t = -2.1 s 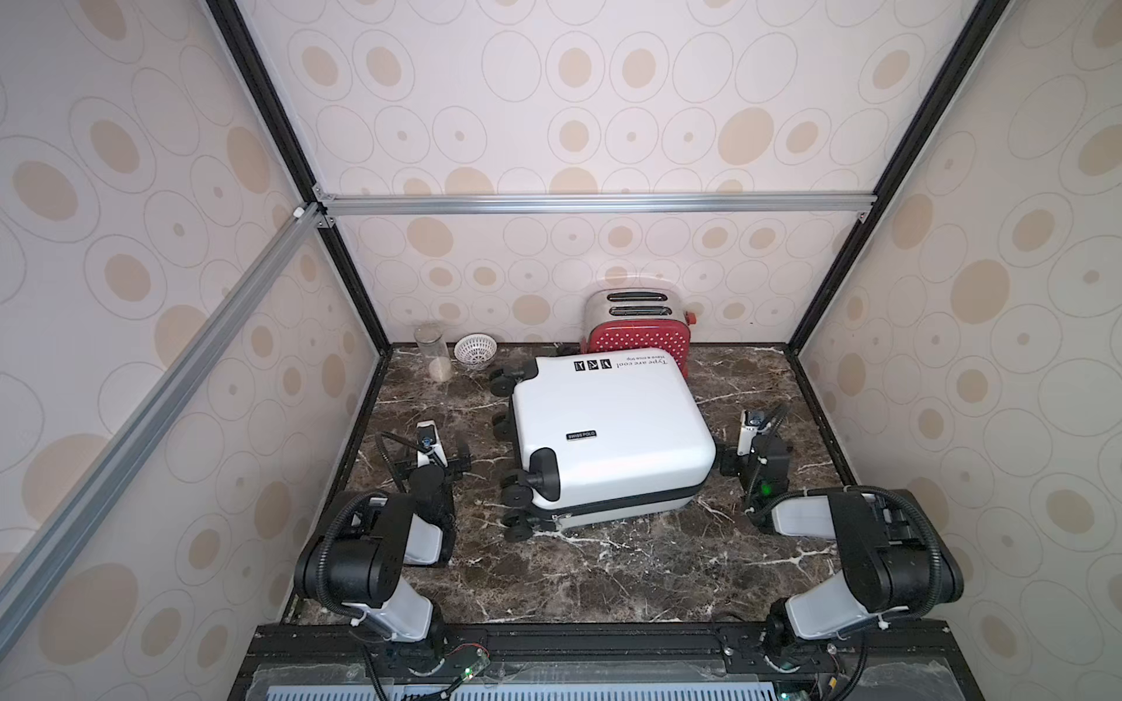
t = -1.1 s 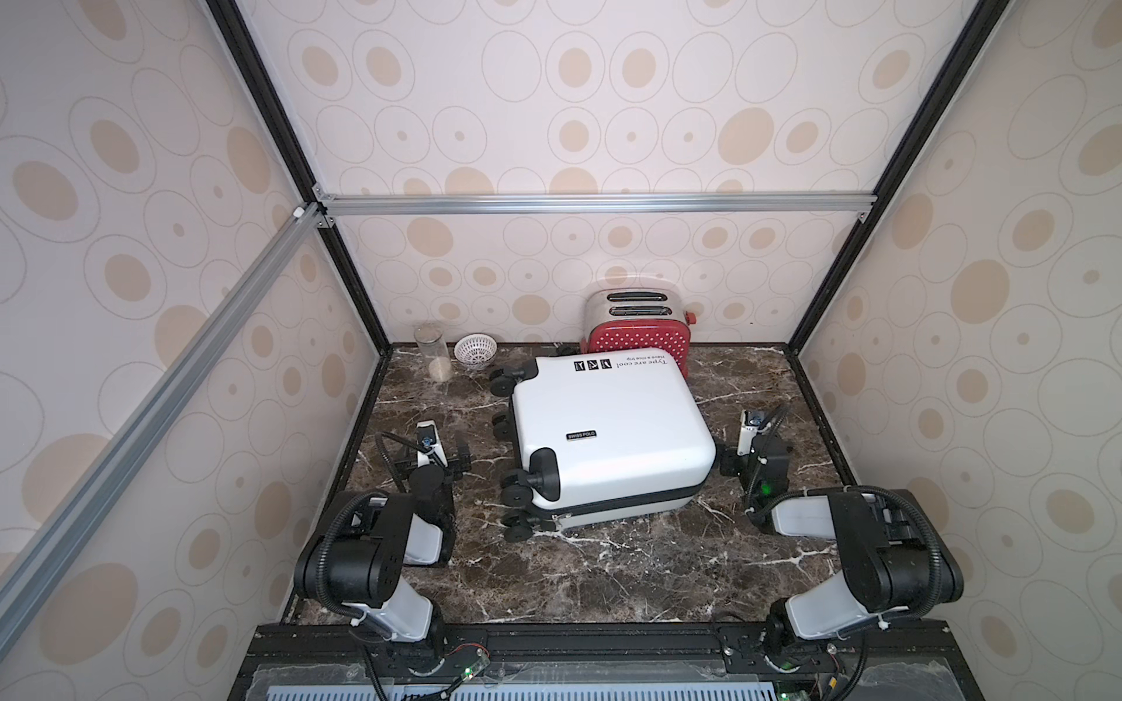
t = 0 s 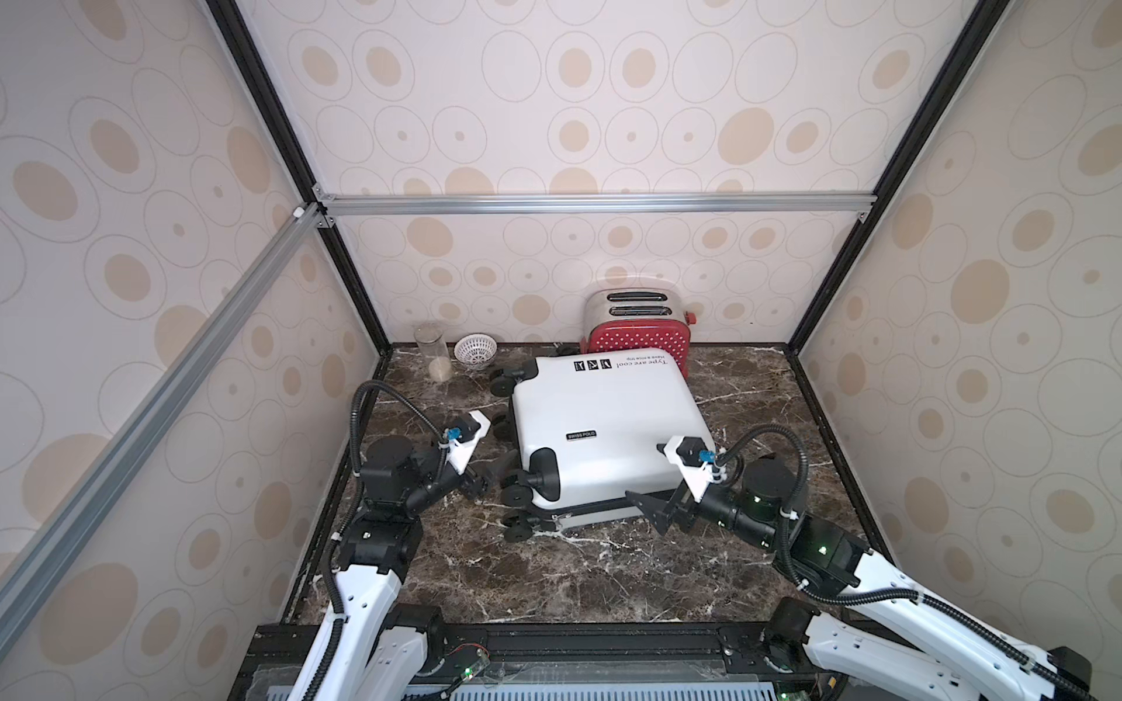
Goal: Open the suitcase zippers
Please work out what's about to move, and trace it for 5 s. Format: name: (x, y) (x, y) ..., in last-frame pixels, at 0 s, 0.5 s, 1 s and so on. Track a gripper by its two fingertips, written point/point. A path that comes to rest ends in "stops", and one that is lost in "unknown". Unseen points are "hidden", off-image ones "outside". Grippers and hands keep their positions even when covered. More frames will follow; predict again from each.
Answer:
left gripper: (510, 456)/(514, 466) (531, 492)/(528, 506) (554, 480)/(549, 499) (564, 477)/(559, 496) stops
right gripper: (626, 492)/(629, 498) (608, 542)/(612, 549) (594, 528)/(598, 533) (608, 540)/(612, 545) (591, 521)/(595, 527) (583, 514)/(587, 519) (586, 517)/(589, 522) (588, 519)/(591, 523) (589, 516)/(593, 520) stops

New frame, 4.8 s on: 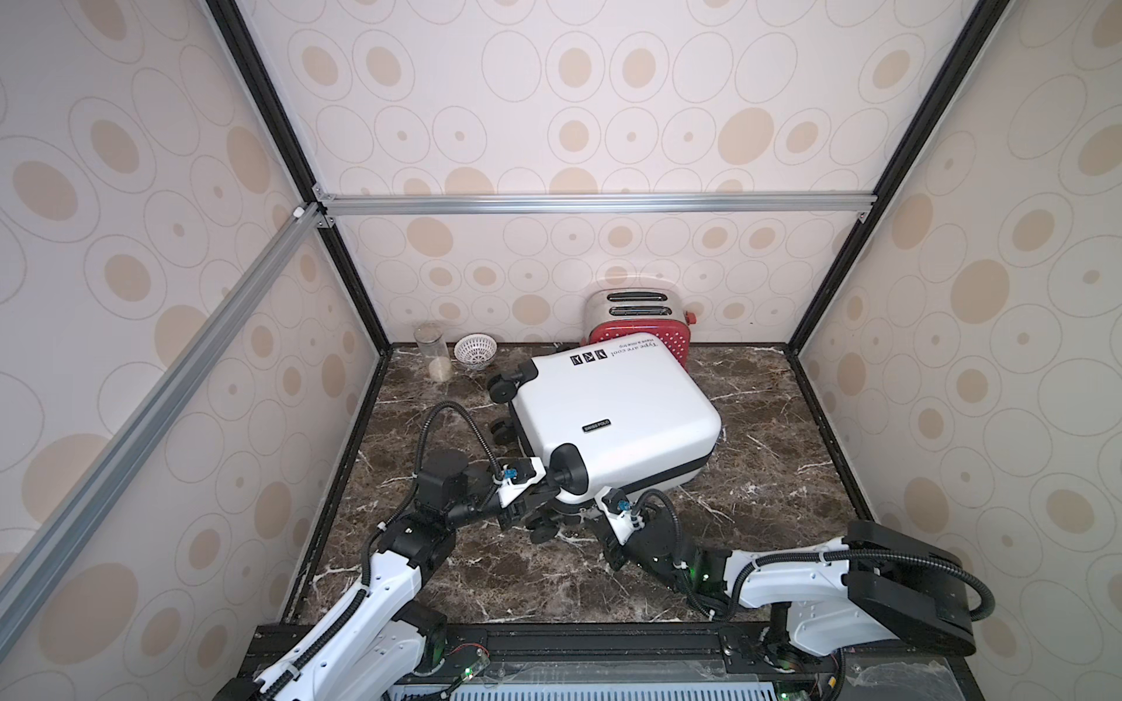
white hard-shell suitcase: (614, 426) (614, 426) (614, 426) (611, 426) (593, 427) (582, 426) stops
left gripper: (566, 475)/(561, 494) (566, 475)/(561, 494) (565, 473)/(559, 493) (564, 476)/(559, 495) (549, 489)/(547, 509) (539, 494)/(539, 513) stops
right gripper: (591, 512)/(594, 513) (594, 509)/(597, 511) (593, 505)/(596, 507) (616, 496)/(620, 498) (683, 459)/(688, 461) (673, 469)/(679, 468) (646, 482)/(652, 479) (642, 477)/(647, 475) (644, 472)/(648, 470) (650, 469)/(653, 468) (654, 466)/(657, 466)

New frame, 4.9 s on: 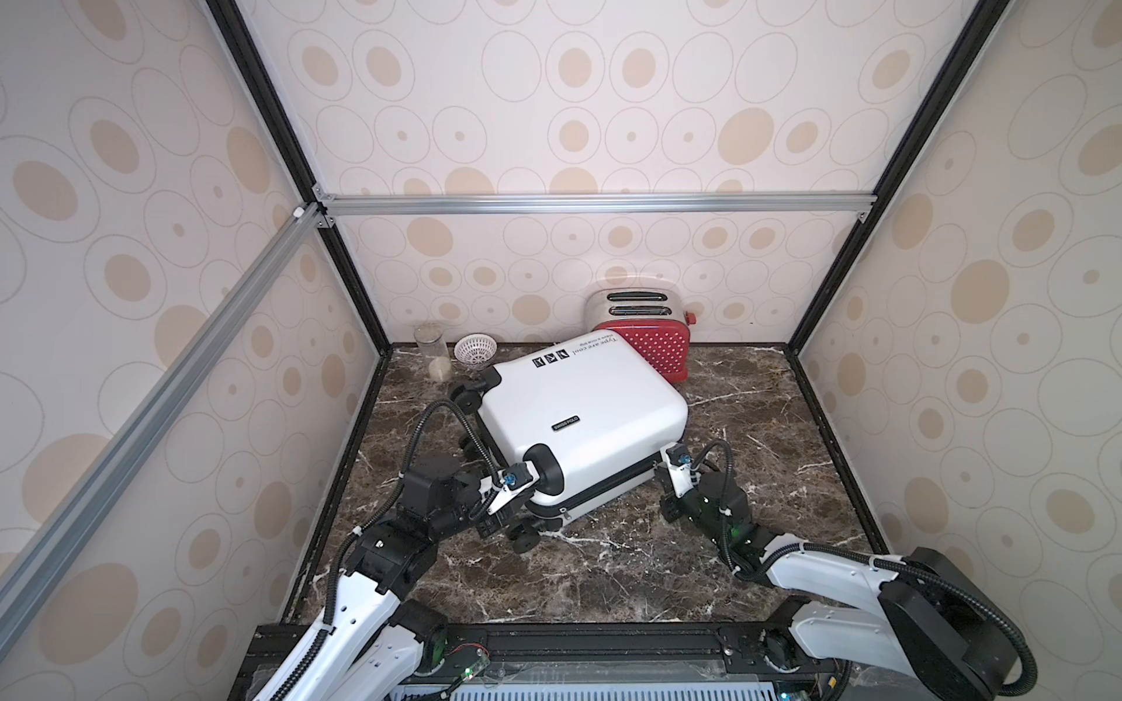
left gripper: (538, 491)/(538, 510) (538, 491)/(538, 510) (541, 467)/(536, 486) (546, 450)/(536, 467) (552, 450)/(540, 464) (552, 450)/(540, 464) (542, 454)/(531, 473) (532, 463)/(523, 489) (521, 475)/(514, 503) (519, 472)/(512, 499) (516, 467)/(510, 497)
right gripper: (654, 466)/(657, 466) (652, 466)/(656, 466) (639, 480)/(644, 479) (632, 490)/(637, 488) (635, 490)/(640, 486) (633, 480)/(638, 478) (640, 479)/(645, 478) (644, 482)/(649, 481) (635, 494)/(640, 492) (633, 498)/(638, 496) (647, 489)/(653, 487)

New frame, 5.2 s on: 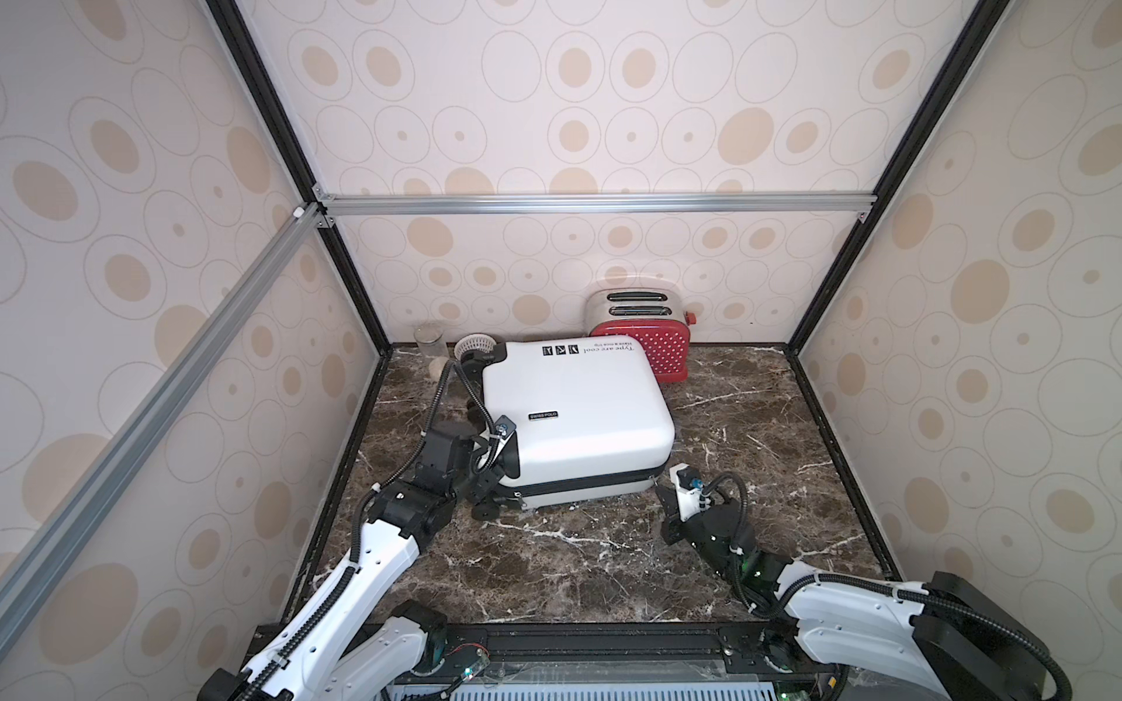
white hard-shell suitcase: (573, 422) (568, 421) (566, 422) (566, 422) (567, 423) (565, 428) (544, 438) (538, 442) stops
left gripper: (514, 466)/(508, 496) (514, 466)/(509, 496) (514, 468)/(510, 496) (513, 468)/(510, 496) (509, 466)/(506, 495) (514, 451)/(511, 478) (546, 422)/(542, 434) (564, 413)/(559, 418) stops
right gripper: (654, 485)/(659, 484) (668, 463)/(673, 462) (666, 450)/(670, 448) (665, 441)/(669, 439) (664, 448)/(667, 446) (658, 470)/(662, 468) (634, 485)/(639, 483) (624, 488)/(629, 486) (618, 497)/(623, 494) (617, 493)/(622, 489) (615, 481)/(619, 479)

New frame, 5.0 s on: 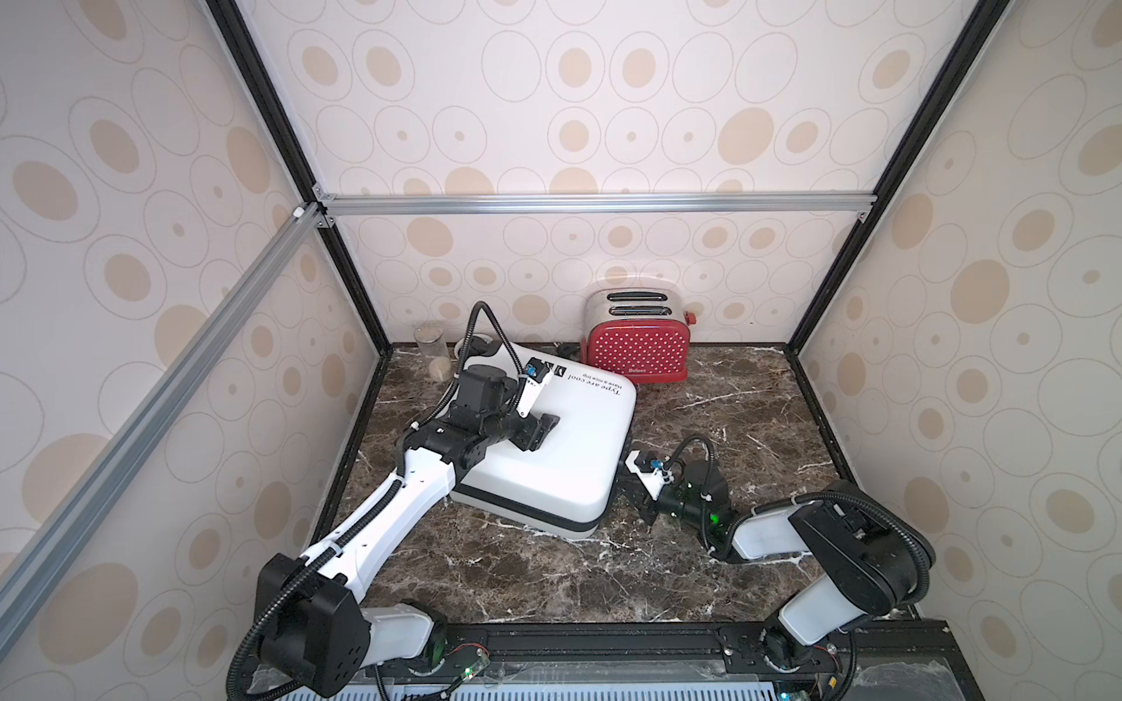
white hard-shell suitcase: (535, 440) (535, 440) (533, 443) (533, 443) (533, 443) (535, 445) (531, 438) (533, 438) (534, 438) (534, 442) (515, 457)
left gripper: (559, 417)/(554, 422) (573, 400)/(568, 405) (642, 387)/(631, 401) (643, 394)/(631, 408) (643, 397)/(631, 412) (647, 400)/(635, 414) (636, 394)/(624, 408) (607, 389)/(598, 400) (512, 379)/(507, 392) (490, 373)/(485, 387) (503, 359)/(498, 373)
right gripper: (615, 480)/(619, 478) (619, 482)/(622, 480) (614, 489)/(617, 487) (615, 486)/(618, 485) (624, 470)/(627, 468) (638, 436)/(642, 435) (629, 417)/(633, 415) (633, 417)/(636, 415) (634, 417)/(638, 415) (636, 424)/(639, 422) (628, 461)/(631, 459)

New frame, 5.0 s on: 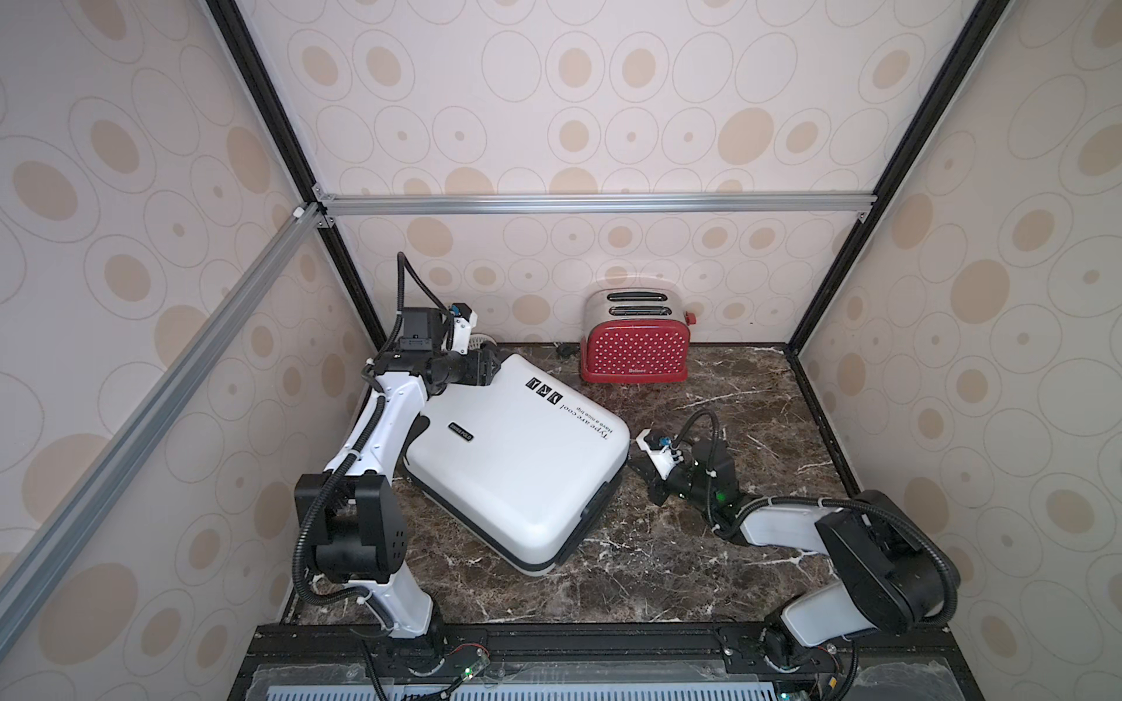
white hard-shell suitcase: (515, 457) (521, 459) (515, 457) (511, 453) (513, 451) (514, 450) (519, 452) (565, 450) (607, 449) (628, 442) (638, 431)
left gripper: (503, 359)/(498, 373) (514, 358)/(507, 372) (515, 359)/(508, 373) (520, 355)/(511, 370) (505, 364)/(499, 377) (472, 377)/(468, 387) (468, 384)/(465, 393) (516, 385)/(512, 394) (525, 397)/(522, 406) (539, 421)/(536, 432) (572, 447)/(570, 463)
right gripper: (628, 461)/(631, 459) (635, 454)/(638, 452) (628, 452)/(631, 450) (619, 435)/(622, 433) (623, 431)/(628, 428) (641, 421)/(645, 425) (621, 506)/(622, 515) (647, 451)/(650, 459) (660, 420)/(663, 427) (649, 447)/(653, 454) (629, 503)/(635, 510)

